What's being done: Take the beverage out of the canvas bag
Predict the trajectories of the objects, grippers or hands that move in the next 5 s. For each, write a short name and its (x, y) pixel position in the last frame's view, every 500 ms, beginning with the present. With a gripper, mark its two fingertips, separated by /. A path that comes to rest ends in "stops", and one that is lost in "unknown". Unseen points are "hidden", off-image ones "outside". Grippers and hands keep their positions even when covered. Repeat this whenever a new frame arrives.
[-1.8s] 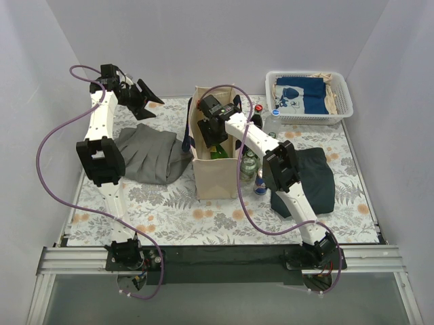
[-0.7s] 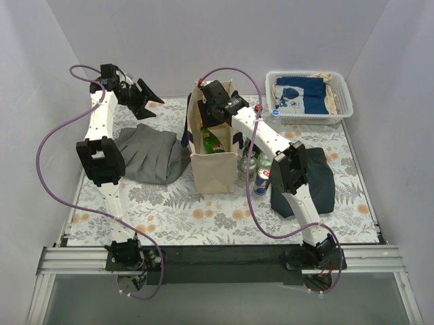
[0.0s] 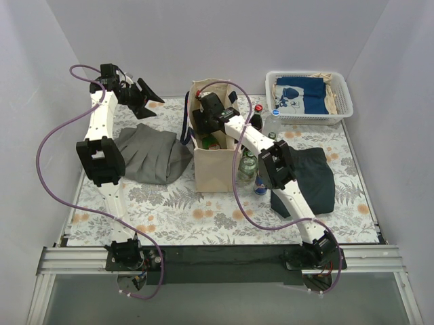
green glass bottle: (210, 143) (210, 144) (213, 141) (215, 139) (216, 136) (217, 133) (212, 130) (208, 127) (203, 124) stops
robot's right gripper: (198, 132)/(208, 129) (202, 134)/(209, 132) (203, 135)/(210, 133) (208, 130)/(215, 128) (209, 121)/(215, 119) (211, 114)/(217, 113) (210, 109)/(216, 108) (207, 110)/(213, 109) (202, 109)/(209, 108) (195, 111)/(204, 109) (195, 115)/(205, 112)

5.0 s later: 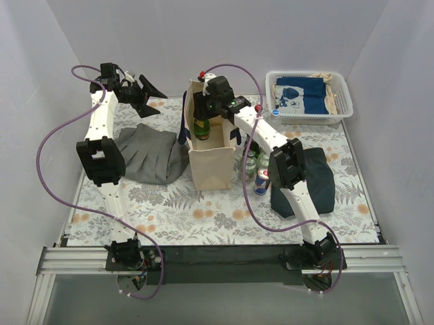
green glass bottle: (202, 126) (201, 126) (201, 126) (201, 129) (203, 130) (204, 120) (208, 111) (225, 110) (250, 125) (258, 153) (250, 172)
robot's left gripper: (160, 112)/(167, 97) (160, 112)/(167, 97) (160, 112)/(167, 97) (160, 112)/(167, 98) (158, 115)/(165, 100) (155, 115)/(164, 100) (156, 115)/(165, 100) (162, 117)/(171, 102) (163, 117)/(172, 102) (167, 119)/(176, 104) (166, 118)/(175, 103)
robot's right gripper: (195, 115)/(205, 112) (193, 112)/(204, 109) (197, 108)/(202, 106) (196, 109)/(201, 107) (197, 115)/(202, 113) (199, 101)/(204, 99) (200, 88)/(206, 85) (217, 74)/(225, 71) (248, 86)/(257, 83) (250, 129)/(258, 127) (247, 150)/(254, 148)

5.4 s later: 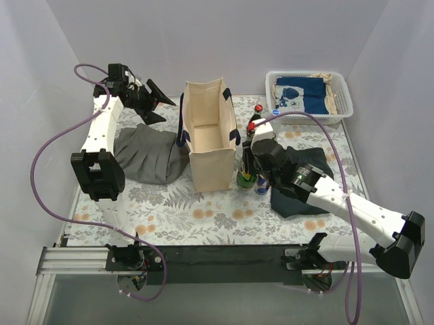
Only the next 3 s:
robot's left gripper: (166, 119)/(175, 105) (170, 120)/(179, 105) (170, 120)/(179, 105) (170, 122)/(180, 107) (169, 121)/(179, 108) (159, 114)/(171, 100) (143, 100)/(158, 86)
robot's right gripper: (244, 156)/(251, 154) (245, 164)/(251, 162) (242, 165)/(249, 163) (239, 165)/(250, 162) (237, 155)/(251, 152) (256, 131)/(274, 131) (295, 124)/(314, 128)

